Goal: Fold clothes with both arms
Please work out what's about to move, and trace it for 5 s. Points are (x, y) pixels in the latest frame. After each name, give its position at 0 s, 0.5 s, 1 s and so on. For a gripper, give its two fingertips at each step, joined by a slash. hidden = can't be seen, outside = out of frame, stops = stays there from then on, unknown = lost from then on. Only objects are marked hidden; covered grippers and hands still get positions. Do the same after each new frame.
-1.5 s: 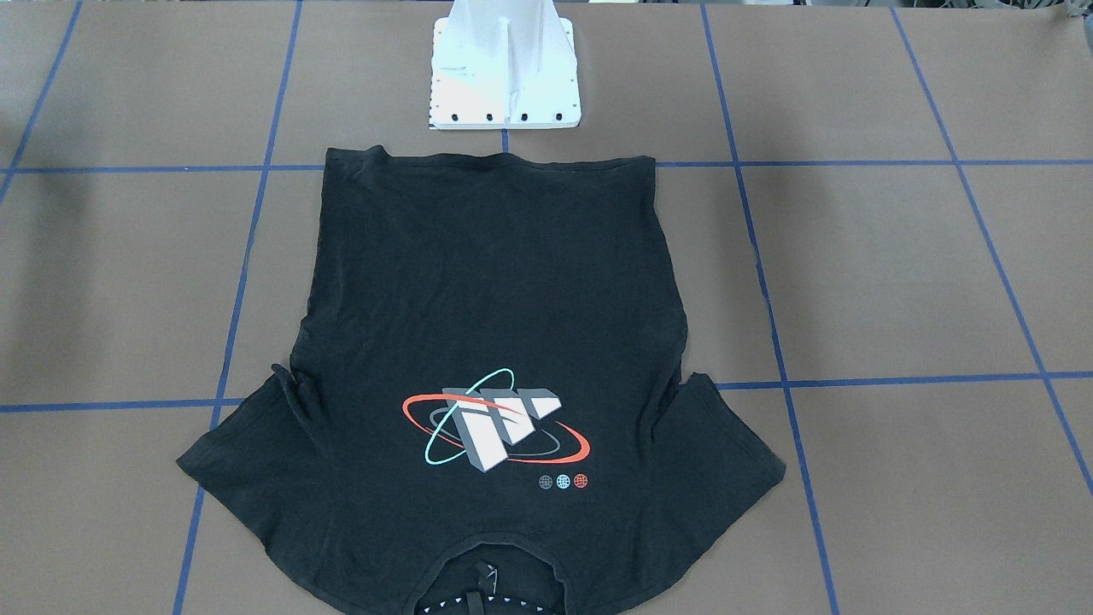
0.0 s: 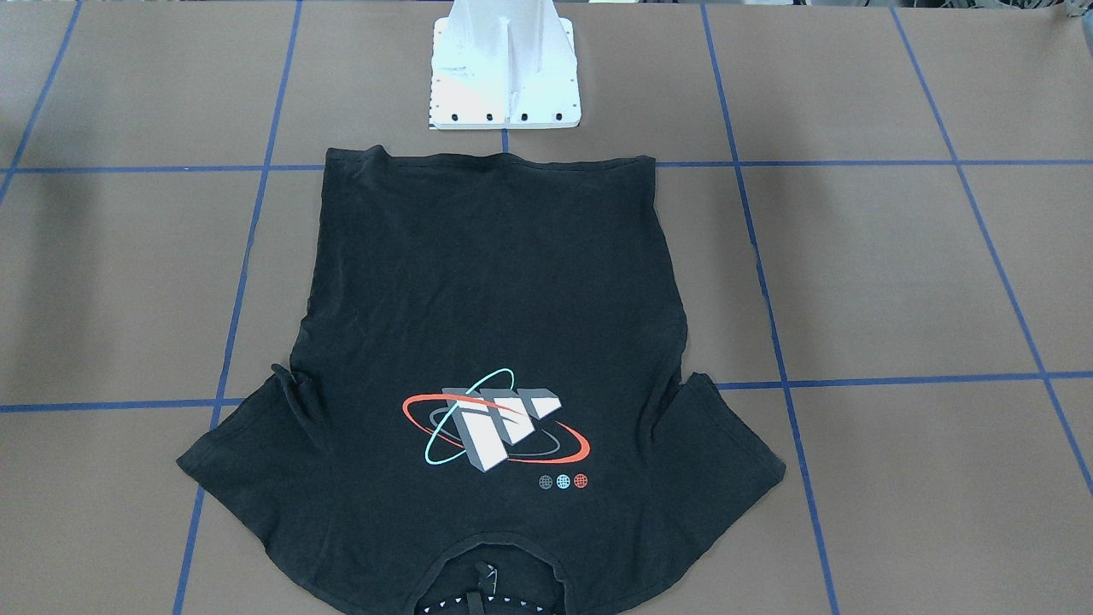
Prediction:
robot's right gripper: outside outside (53, 379)/outside (123, 425)/(57, 435) (177, 456)/(112, 463) (199, 456)/(140, 463) (205, 460)/(153, 466) (195, 462)/(169, 465) (190, 462)/(190, 462) (257, 441)/(257, 441) (349, 438)/(349, 438)

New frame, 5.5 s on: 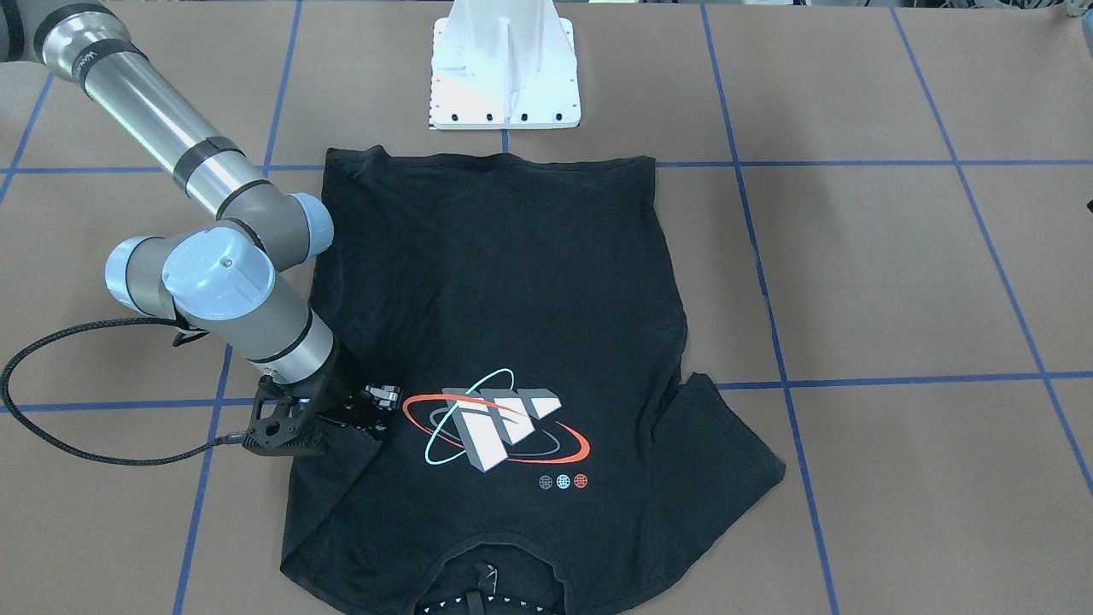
robot's left gripper: outside/(1091, 213) outside/(1069, 259) (1015, 387)/(953, 369) (899, 438)/(845, 432) (826, 460)/(780, 461) (799, 462)/(766, 463) (792, 466)/(765, 466) (789, 466)/(767, 467) (786, 465)/(766, 465) (772, 466)/(772, 466) (724, 459)/(723, 459)
robot's right gripper: (385, 435)/(385, 435) (396, 432)/(383, 433) (400, 369)/(344, 377) (367, 327)/(311, 338) (358, 326)/(303, 337) (358, 327)/(303, 338) (357, 329)/(302, 340) (356, 331)/(301, 341) (355, 331)/(299, 341) (351, 332)/(296, 341) (345, 333)/(290, 343)

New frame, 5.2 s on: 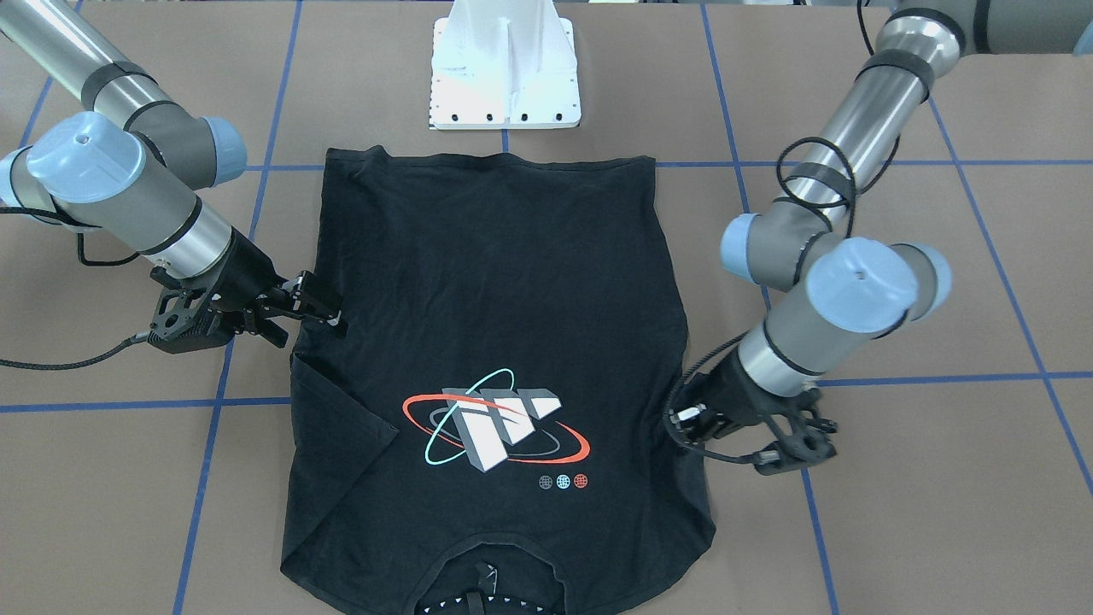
robot's left gripper: (676, 451)/(676, 451) (627, 456)/(627, 456) (626, 457)/(610, 461) (626, 417)/(579, 425) (631, 383)/(585, 387) (633, 382)/(588, 386) (634, 382)/(588, 387) (637, 382)/(591, 387) stops
robot's right gripper: (343, 334)/(288, 343) (341, 337)/(286, 345) (342, 339)/(287, 347) (344, 316)/(295, 313) (348, 230)/(309, 221) (355, 183)/(319, 173) (353, 171)/(320, 158) (353, 168)/(321, 154) (352, 167)/(324, 153) (351, 166)/(326, 154) (340, 160)/(338, 159)

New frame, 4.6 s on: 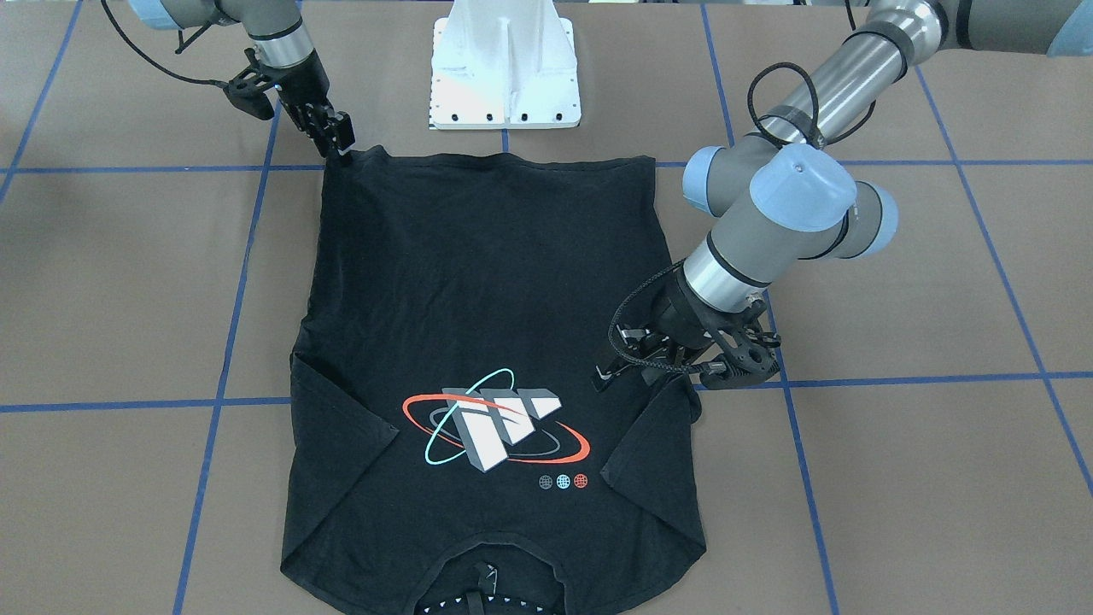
black printed T-shirt: (492, 388) (490, 385) (488, 382) (487, 379) (487, 379) (487, 379) (487, 379) (487, 379) (487, 379) (490, 374) (495, 364)
robot's left gripper: (644, 382)/(598, 387) (644, 382)/(598, 387) (658, 363)/(616, 369) (653, 275)/(616, 282) (662, 213)/(626, 218) (661, 186)/(627, 189) (663, 177)/(633, 179) (659, 172)/(629, 173) (656, 169)/(629, 171) (648, 171)/(639, 171) (645, 153)/(644, 153)
robot's right gripper: (349, 166)/(329, 157) (337, 157)/(336, 157) (329, 147)/(328, 147) stops

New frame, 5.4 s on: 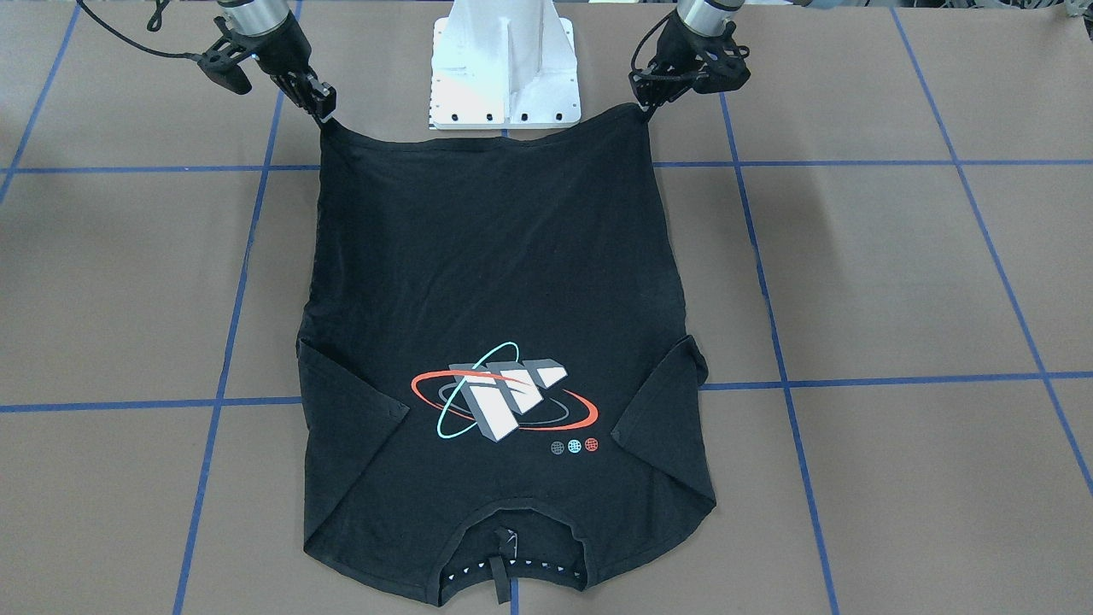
black printed T-shirt: (499, 357) (500, 368) (502, 379) (505, 396) (507, 413) (510, 426) (511, 432) (513, 438) stops
robot's left gripper: (638, 122)/(637, 122) (641, 117)/(641, 118) (663, 185)/(662, 186) (709, 270)/(708, 270) (724, 329)/(724, 329) (735, 385)/(735, 386) (737, 423)/(737, 424) (743, 439)/(743, 440) (753, 447)/(748, 450) (766, 452)/(748, 463) (770, 454)/(750, 467)
robot's right gripper: (332, 135)/(331, 134) (324, 147)/(323, 146) (313, 210)/(312, 209) (287, 296)/(286, 295) (286, 371)/(285, 370) (288, 426)/(286, 425) (299, 466)/(297, 465) (301, 494)/(300, 492) (310, 508)/(304, 502) (322, 509)/(300, 487) (319, 408)/(290, 387)

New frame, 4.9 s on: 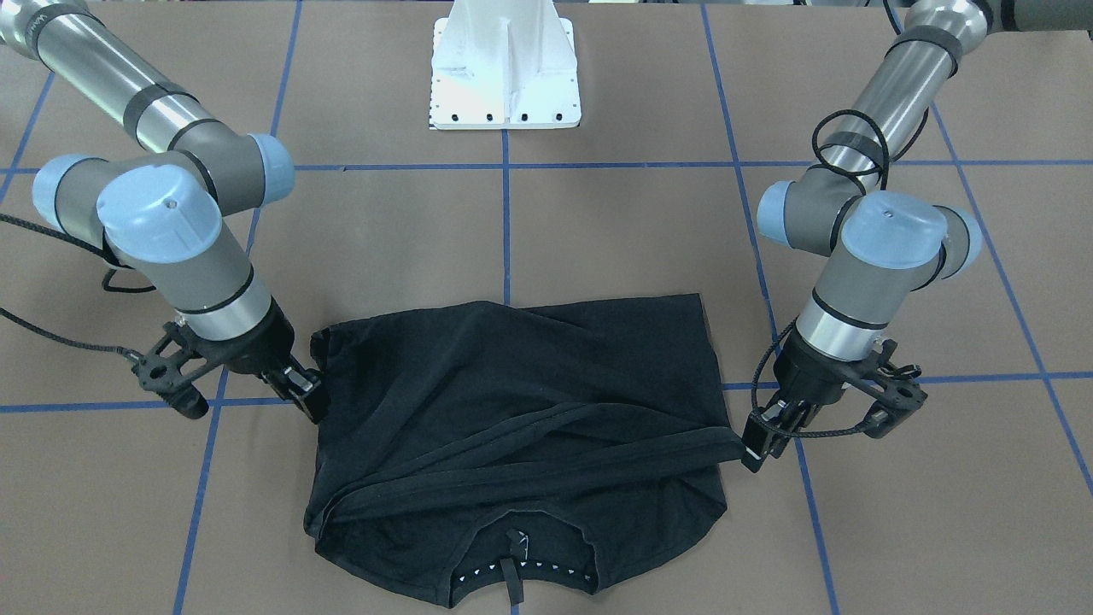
black printed T-shirt: (514, 441) (514, 441) (514, 441) (514, 441) (514, 441) (473, 392) (436, 320) (423, 282) stops
robot's left gripper: (770, 454)/(750, 467) (772, 453)/(752, 466) (773, 454)/(753, 466) (775, 453)/(754, 466) (775, 452)/(755, 466) (771, 449)/(750, 462) (757, 429)/(735, 440) (728, 382)/(705, 390) (704, 315)/(681, 324) (659, 283)/(635, 294) (644, 276)/(619, 286)
robot's right gripper: (321, 423)/(292, 401) (325, 350)/(294, 330) (342, 344)/(312, 325) (341, 342)/(321, 329) (333, 332)/(332, 331) (303, 256)/(303, 256) (330, 136)/(329, 136) (352, 75)/(334, 70) (349, 107)/(302, 93) (340, 146)/(296, 131) (343, 174)/(299, 157)

